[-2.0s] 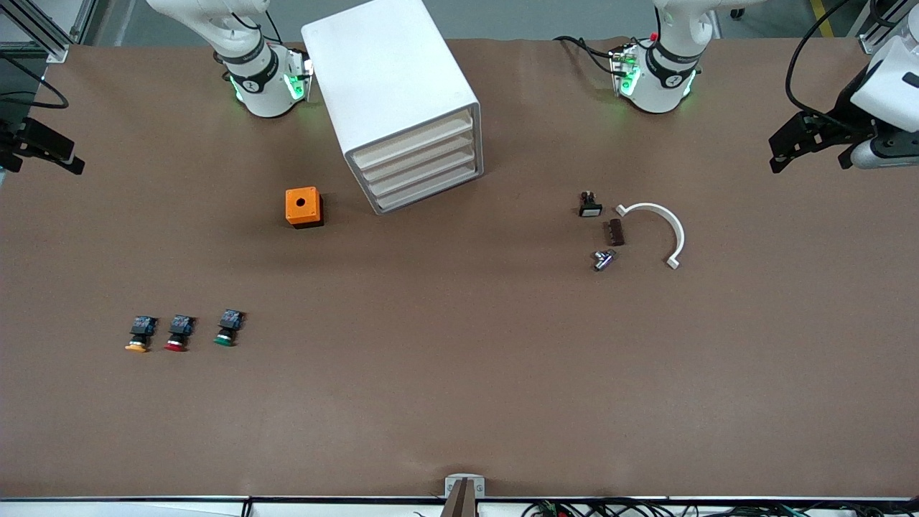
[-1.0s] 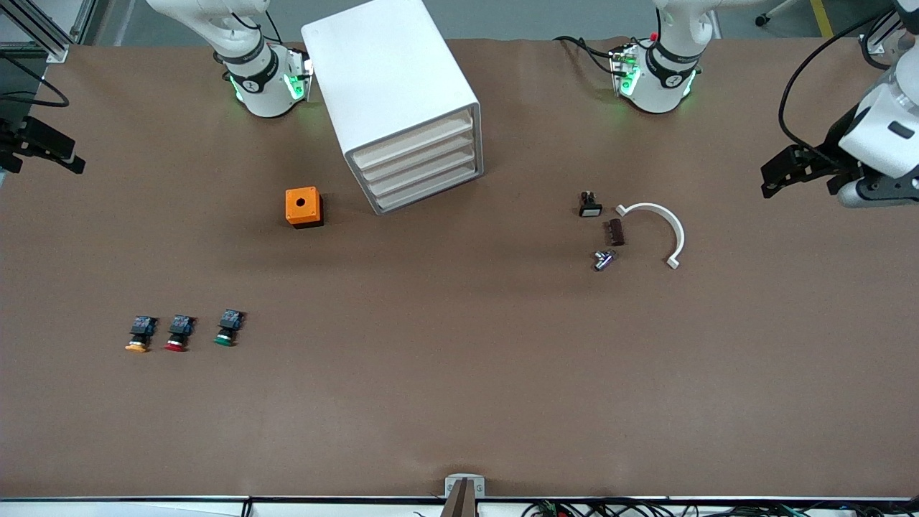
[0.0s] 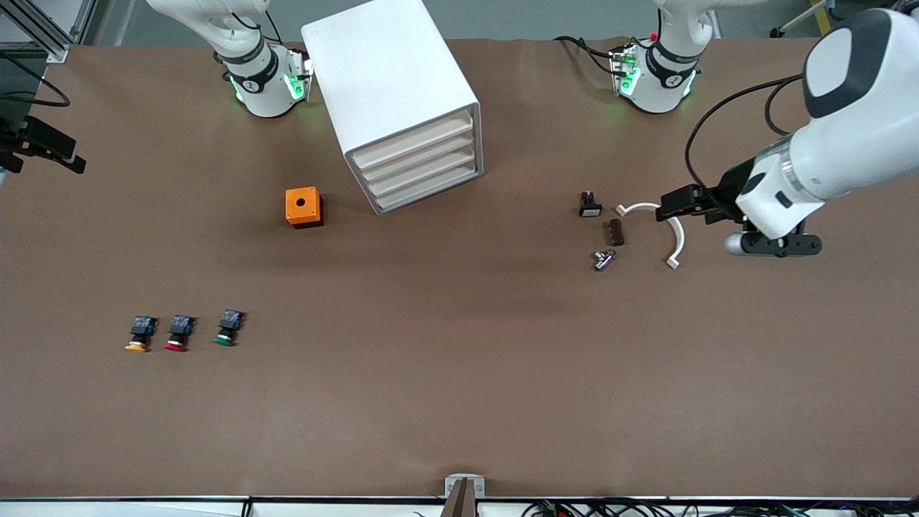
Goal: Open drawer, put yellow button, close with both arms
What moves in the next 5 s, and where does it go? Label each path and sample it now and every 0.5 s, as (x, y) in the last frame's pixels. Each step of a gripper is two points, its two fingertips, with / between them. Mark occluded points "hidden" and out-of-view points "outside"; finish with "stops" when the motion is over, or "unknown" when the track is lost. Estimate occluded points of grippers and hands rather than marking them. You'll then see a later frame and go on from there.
robot's left gripper: (659, 216)/(704, 219) (603, 229)/(644, 214) (573, 235)/(610, 213) (555, 250)/(580, 213) (538, 254)/(553, 211) (509, 243)/(509, 201) (466, 234)/(452, 197) (450, 219)/(433, 183) (440, 204)/(423, 170) (422, 182)/(405, 149) (418, 163)/(406, 138)
robot's right gripper: (23, 167)/(81, 168) (23, 168)/(81, 168) (23, 167)/(82, 168) (23, 167)/(82, 168) (23, 167)/(82, 168) (23, 167)/(82, 168) (10, 166)/(71, 167) (28, 197)/(86, 198) (45, 243)/(97, 247) (49, 274)/(94, 282) (83, 303)/(125, 309)

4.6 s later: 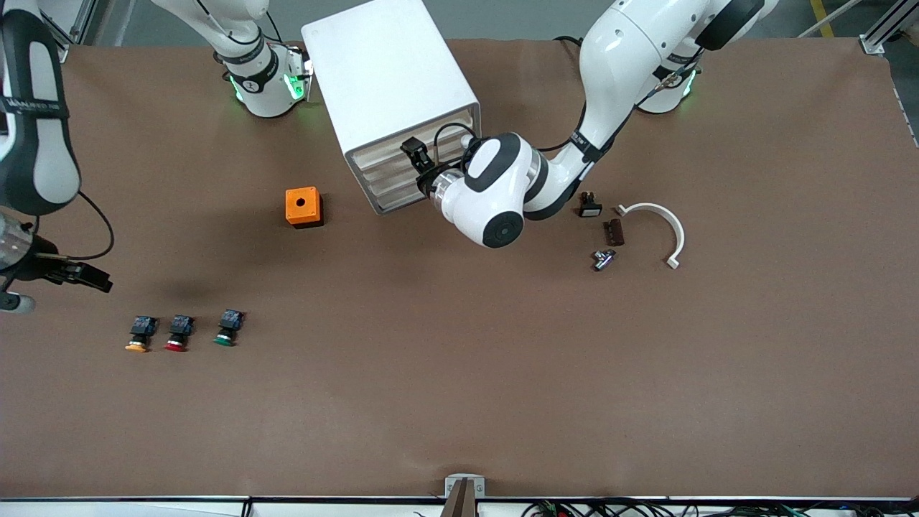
yellow push button: (141, 333) (141, 333) (141, 333) (140, 334) (136, 335) (132, 337) (151, 321) (199, 294) (323, 241) (398, 198) (422, 192)
white drawer: (389, 83) (392, 90) (395, 97) (400, 107) (409, 126) (419, 145) (424, 155) (427, 162) stops
robot's left gripper: (418, 175)/(403, 146) (415, 157)/(406, 137) (412, 138)/(411, 134) (423, 158)/(422, 155) (433, 178)/(432, 175) (443, 193)/(442, 190) (449, 202)/(449, 198) (457, 223)/(454, 202) (478, 248)/(474, 209) (517, 250)/(513, 204) (586, 245)/(584, 195)
robot's right gripper: (61, 280)/(105, 288) (92, 308)/(133, 313) (118, 318)/(155, 323) (120, 323)/(156, 328) (133, 327)/(149, 329) (128, 329)/(145, 331) (124, 315)/(140, 320) (198, 279)/(212, 291) (331, 225)/(345, 239) (408, 179)/(420, 194) (447, 159)/(456, 174)

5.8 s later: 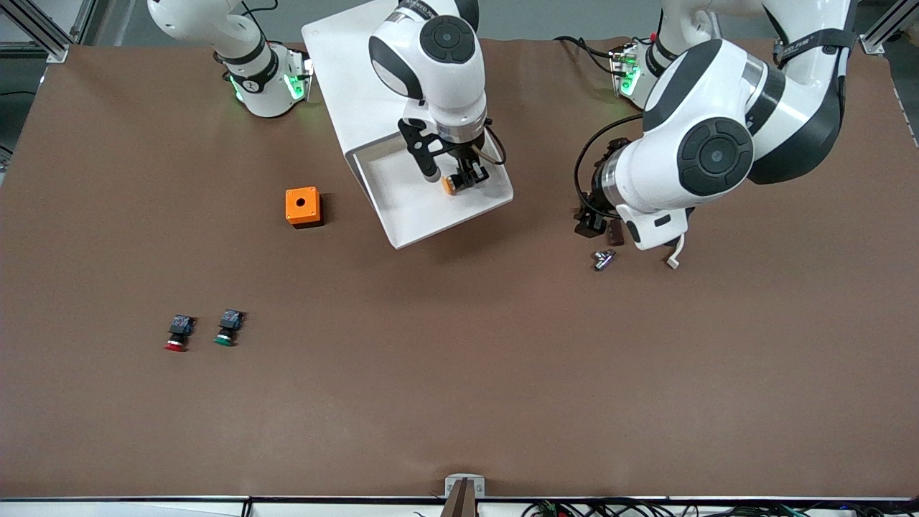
white drawer: (428, 165) (428, 165) (428, 165) (428, 165) (428, 165) (428, 165) (426, 162) (417, 142) (401, 108) (390, 85) (389, 83)
robot's left gripper: (579, 216)/(598, 169) (574, 209)/(597, 163) (566, 208)/(590, 163) (533, 216)/(566, 180) (478, 225)/(520, 207) (465, 238)/(508, 226) (451, 234)/(493, 226) (432, 213)/(472, 200) (418, 188)/(455, 173) (414, 176)/(451, 161) (414, 177)/(450, 161)
robot's right gripper: (464, 168)/(473, 183) (458, 170)/(470, 193) (425, 173)/(456, 204) (312, 206)/(362, 221) (138, 238)/(194, 237) (67, 229)/(124, 229) (66, 229)/(124, 227) (68, 229)/(123, 227) (54, 226)/(109, 226) (31, 207)/(90, 208) (10, 189)/(73, 191)

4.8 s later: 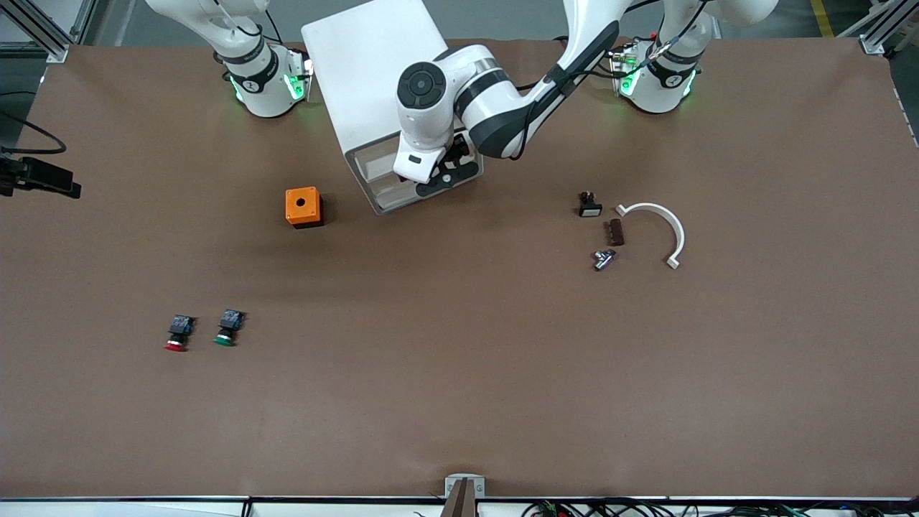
robot's left gripper: (414, 177)/(451, 162) (408, 169)/(443, 153) (406, 168)/(441, 152) (449, 226)/(484, 201) (547, 258)/(583, 229) (625, 264)/(668, 237) (694, 267)/(745, 247) (735, 244)/(793, 229) (764, 201)/(826, 194) (745, 143)/(808, 138) (766, 134)/(828, 131)
robot's right gripper: (13, 189)/(76, 191) (2, 187)/(66, 189) outside/(53, 188) outside/(54, 181) (9, 170)/(67, 171) stops

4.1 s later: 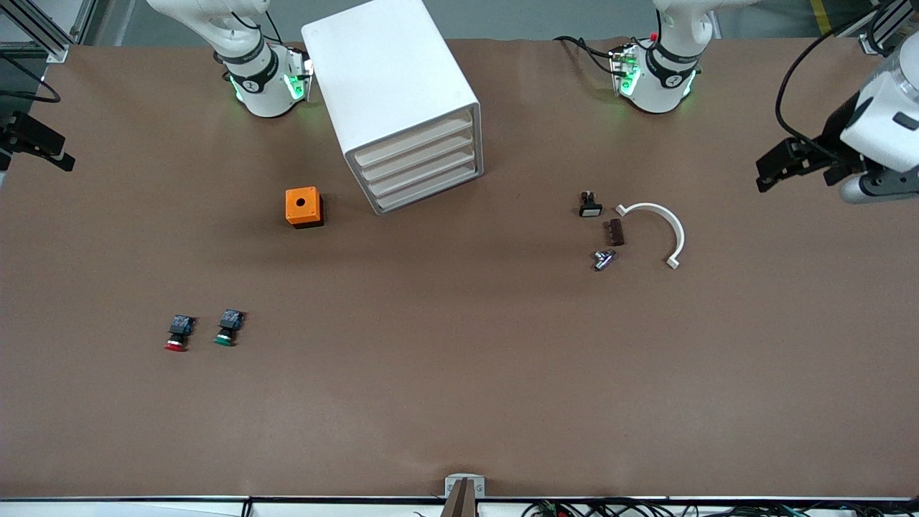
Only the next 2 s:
robot's left gripper: (760, 185)/(822, 179) (748, 136)/(810, 131) (765, 134)/(827, 132) stops

